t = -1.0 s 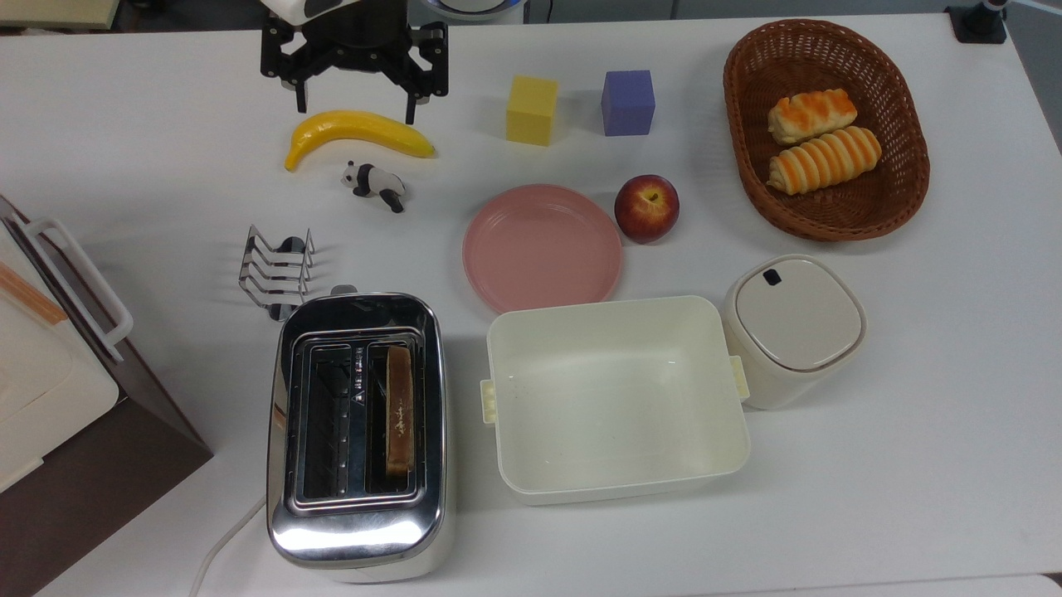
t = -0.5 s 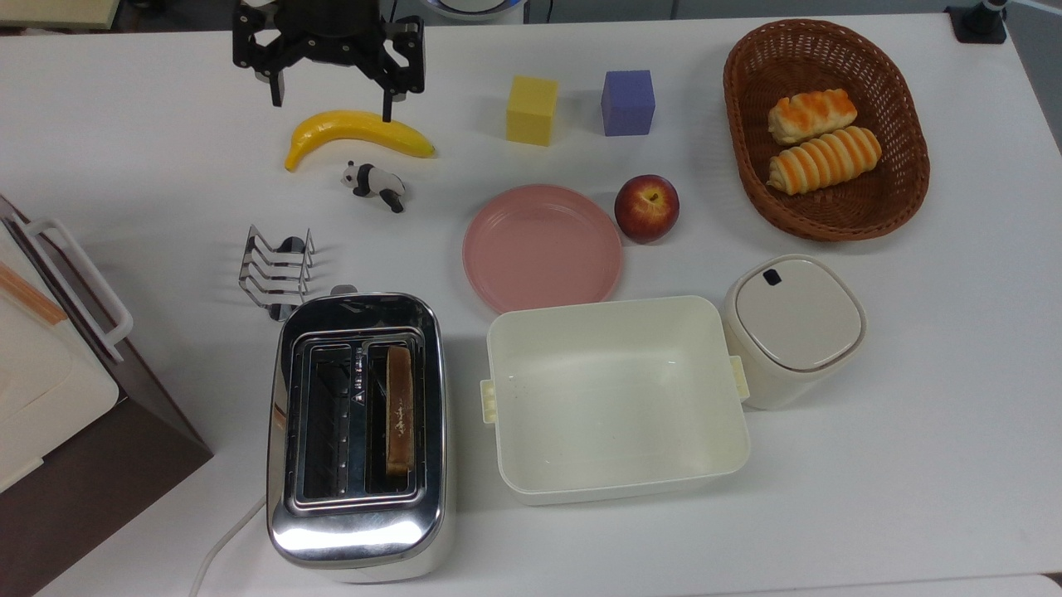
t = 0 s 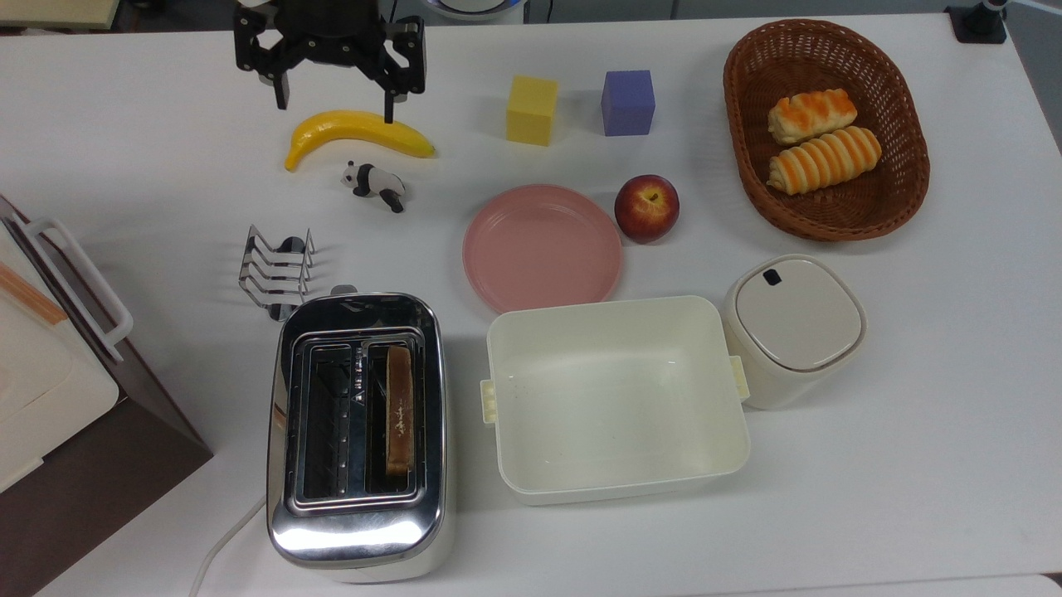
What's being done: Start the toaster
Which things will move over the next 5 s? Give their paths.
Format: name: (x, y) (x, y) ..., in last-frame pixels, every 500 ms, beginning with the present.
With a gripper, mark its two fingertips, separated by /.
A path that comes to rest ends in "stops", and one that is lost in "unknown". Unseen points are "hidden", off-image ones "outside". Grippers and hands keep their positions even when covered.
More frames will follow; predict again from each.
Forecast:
gripper: (290, 106)/(384, 118) (339, 132)/(352, 134) (348, 203)/(349, 203) (356, 223)/(357, 223) (360, 276)/(361, 276) (348, 284)/(349, 284) (347, 295)/(348, 295) (348, 298)/(349, 298) (348, 310)/(349, 310) (349, 319)/(350, 319) (349, 319)/(350, 319)

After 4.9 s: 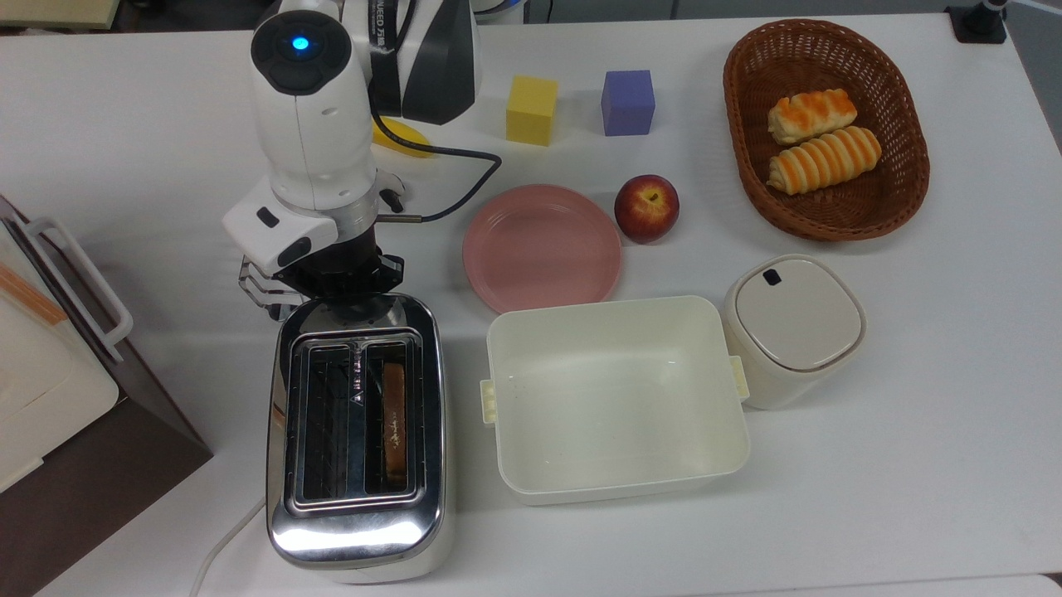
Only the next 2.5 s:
gripper: (349, 319)/(350, 319) (323, 278)/(324, 278) (335, 119)/(337, 119) (321, 60)/(375, 64) (272, 51)/(366, 61) (278, 54)/(372, 64)

